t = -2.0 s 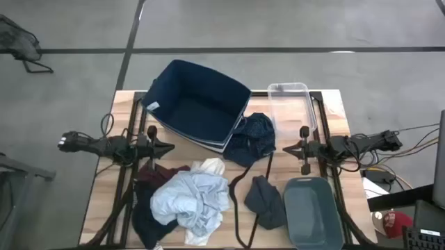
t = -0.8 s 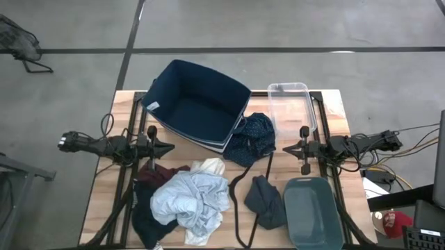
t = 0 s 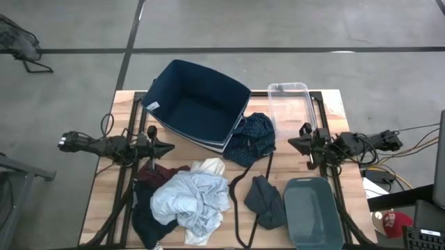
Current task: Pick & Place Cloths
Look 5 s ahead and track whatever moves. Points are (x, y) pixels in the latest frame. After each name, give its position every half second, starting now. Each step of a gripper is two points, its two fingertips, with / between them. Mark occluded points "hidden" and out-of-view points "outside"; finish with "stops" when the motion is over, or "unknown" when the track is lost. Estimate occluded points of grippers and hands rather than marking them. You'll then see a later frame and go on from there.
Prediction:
navy dotted cloth: (251, 140) (251, 140) (251, 140) (251, 140) (251, 140) (251, 140) (251, 141) (252, 141) (247, 139) (239, 131) (244, 108)
robot's right gripper: (289, 139)/(289, 139) (280, 152)/(280, 152) (267, 151)/(267, 149) (242, 158)/(246, 146) (236, 158)/(242, 142) (240, 158)/(246, 145) (243, 150)/(244, 147) (241, 148)/(242, 147) (241, 137)/(241, 136) (234, 124)/(234, 123) (253, 91)/(254, 90)

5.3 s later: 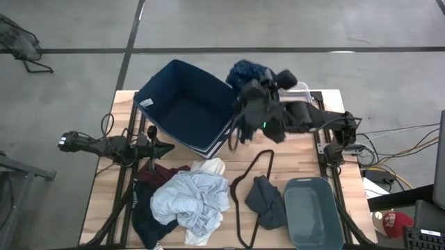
navy dotted cloth: (247, 94) (222, 69) (211, 98) (203, 114) (202, 123) (203, 124) (203, 122) (203, 121) (201, 114) stops
robot's right gripper: (257, 69)/(258, 68) (231, 46)/(232, 45) (209, 72)/(210, 72) (207, 97)/(209, 93) (209, 110)/(214, 99) (209, 148)/(209, 136) (213, 140)/(213, 133) (217, 133)/(217, 132) (224, 119)/(223, 118) (221, 118)/(224, 109) (226, 127)/(230, 116)

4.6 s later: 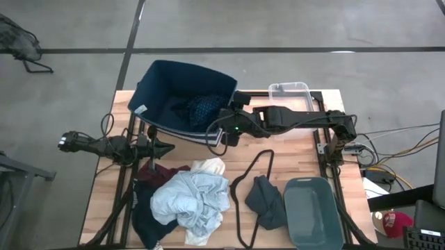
dark gray cloth: (266, 202) (266, 202) (266, 202) (266, 202) (266, 202) (265, 200) (259, 188) (254, 176) (248, 156) (259, 119) (282, 96)
robot's right gripper: (221, 118)/(224, 109) (225, 132)/(229, 122) (228, 155)/(230, 147) (244, 185)/(250, 175) (255, 199)/(264, 188) (255, 201)/(261, 193) (250, 200)/(250, 200) (255, 181)/(255, 180) (243, 156)/(243, 156) (253, 119)/(253, 119) (285, 91)/(285, 91)

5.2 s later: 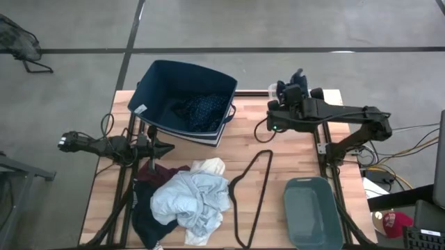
dark gray cloth: (292, 91) (295, 96) (290, 109) (289, 112) stops
robot's left gripper: (175, 147)/(175, 148) (175, 147)/(175, 148) (175, 147)/(175, 148) (175, 147)/(175, 148) (175, 147)/(175, 148) (175, 147)/(175, 148) (175, 147)/(175, 148) (175, 147)/(175, 148) (170, 160)/(170, 161) (177, 164)/(175, 169) (177, 183)/(171, 195)
robot's right gripper: (291, 90)/(291, 90) (294, 94)/(295, 94) (283, 97)/(294, 95) (243, 123)/(254, 112) (228, 162)/(235, 143) (202, 194)/(203, 174) (192, 199)/(193, 185) (197, 190)/(197, 190) (216, 181)/(216, 181) (242, 163)/(242, 163) (261, 149)/(261, 149)

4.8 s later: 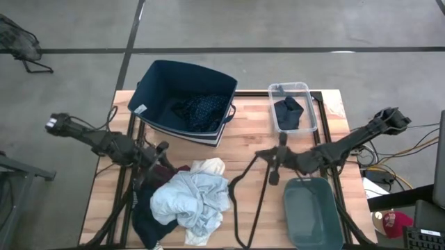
light blue shirt: (191, 202) (191, 202) (191, 202) (194, 202) (194, 200) (191, 186) (188, 159) (186, 125) (186, 98) (181, 96) (177, 112)
robot's left gripper: (178, 174)/(172, 184) (176, 198)/(168, 213) (186, 203)/(180, 218) (188, 202)/(184, 214) (186, 205)/(184, 207) (185, 181)/(184, 184) (192, 144)/(192, 147) (187, 87)/(188, 90) (186, 46)/(187, 48) (179, 40)/(181, 43) (179, 92)/(179, 95)
robot's right gripper: (255, 152)/(255, 152) (266, 147)/(266, 147) stops

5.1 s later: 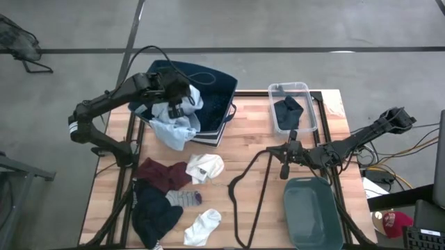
robot's left gripper: (178, 90)/(179, 94) (176, 79)/(180, 94) (179, 111)/(181, 128) (175, 110)/(178, 122) (177, 140)/(177, 153) (174, 137)/(176, 145) (174, 134)/(176, 139) (174, 114)/(175, 118) (162, 82)/(163, 83) (162, 80)/(164, 81) (174, 106)/(175, 107)

